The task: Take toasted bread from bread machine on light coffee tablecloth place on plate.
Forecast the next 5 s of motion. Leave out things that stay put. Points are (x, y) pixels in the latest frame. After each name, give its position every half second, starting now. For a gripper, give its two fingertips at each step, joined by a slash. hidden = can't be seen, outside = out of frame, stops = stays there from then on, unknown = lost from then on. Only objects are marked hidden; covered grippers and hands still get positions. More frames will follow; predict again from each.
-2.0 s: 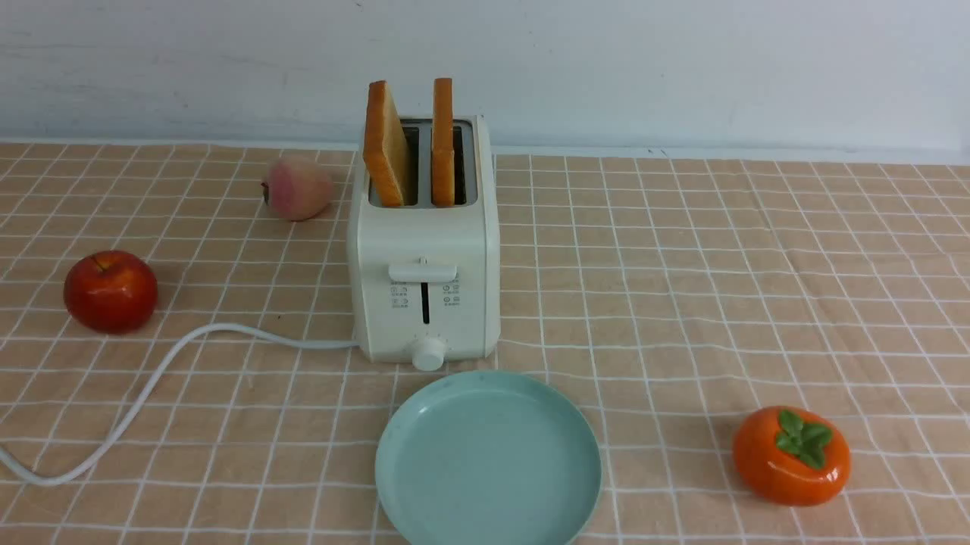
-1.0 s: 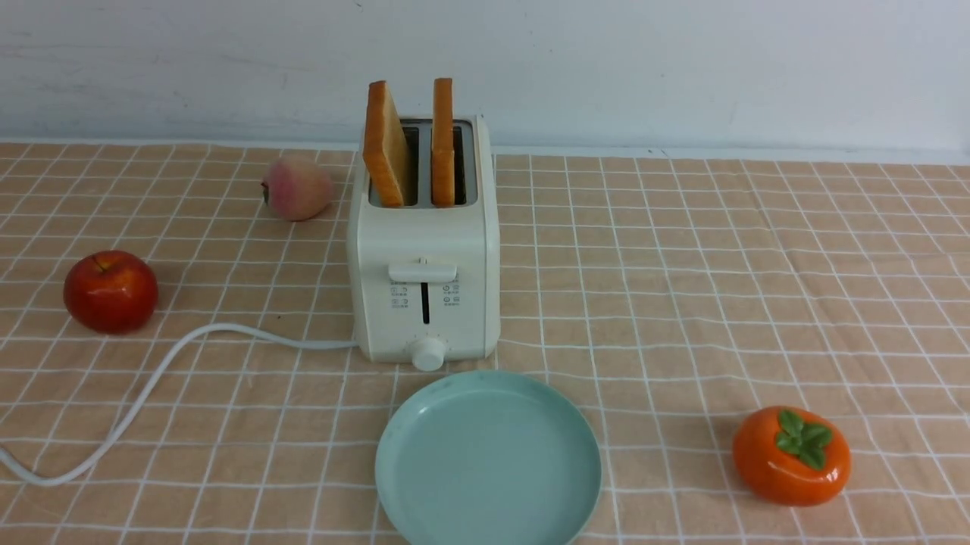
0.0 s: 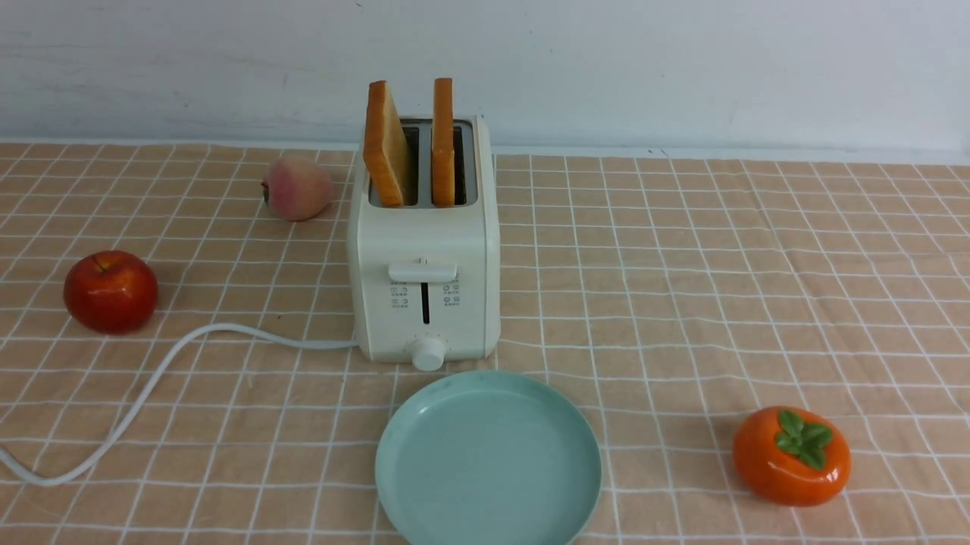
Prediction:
toasted bread slice: (443, 151) (443, 151) (443, 151) (443, 151) (443, 151) (443, 151) (443, 151) (443, 151) (443, 151) (460, 142) (537, 95)
robot's left gripper: outside outside (5, 537)/(39, 531) outside outside outside outside outside stops
robot's right gripper: outside outside outside outside outside (885, 57)/(922, 66) (521, 82)/(551, 83) (425, 110)/(464, 115) (430, 108)/(477, 112) (441, 135)/(457, 136) outside

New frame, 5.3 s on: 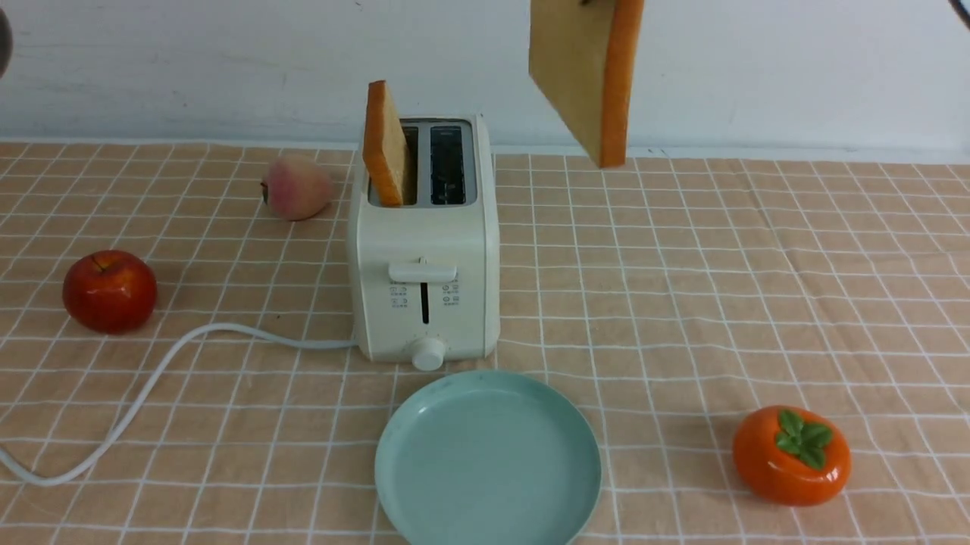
toasted bread slice: (584, 67) (467, 457) (473, 448) (484, 461) stops
toasted bread slice: (388, 151) (388, 151) (388, 151) (388, 151) (388, 151) (388, 151) (356, 99) (316, 34) (393, 230) (471, 443) (454, 452)
robot's left gripper: outside outside outside outside (250, 64)/(306, 46) (336, 115)/(398, 108) (367, 103)/(377, 103) outside (455, 372)/(464, 374) (446, 410)/(484, 405) (321, 298)/(397, 312)
robot's right gripper: outside (467, 410)/(484, 409) (489, 407)/(520, 404) (594, 324)/(664, 279) (676, 290)/(734, 268) (690, 294)/(748, 271) (703, 307)/(761, 283) (708, 287)/(766, 261) (709, 286)/(767, 260) (711, 289)/(770, 265) (726, 290)/(785, 265)

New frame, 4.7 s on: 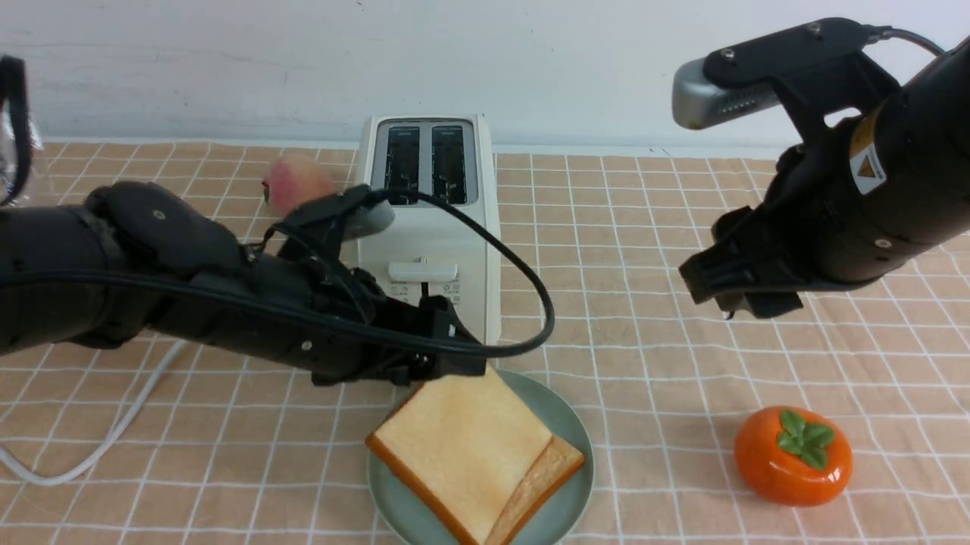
robot's left gripper: (415, 367)/(484, 361) (227, 368)/(284, 378) outside (20, 367)/(20, 367) (22, 368)/(22, 368) (21, 367)/(21, 367) outside outside outside stops
robot's right gripper: (716, 294)/(775, 270) (775, 263)/(830, 241) outside outside outside outside outside outside outside outside outside

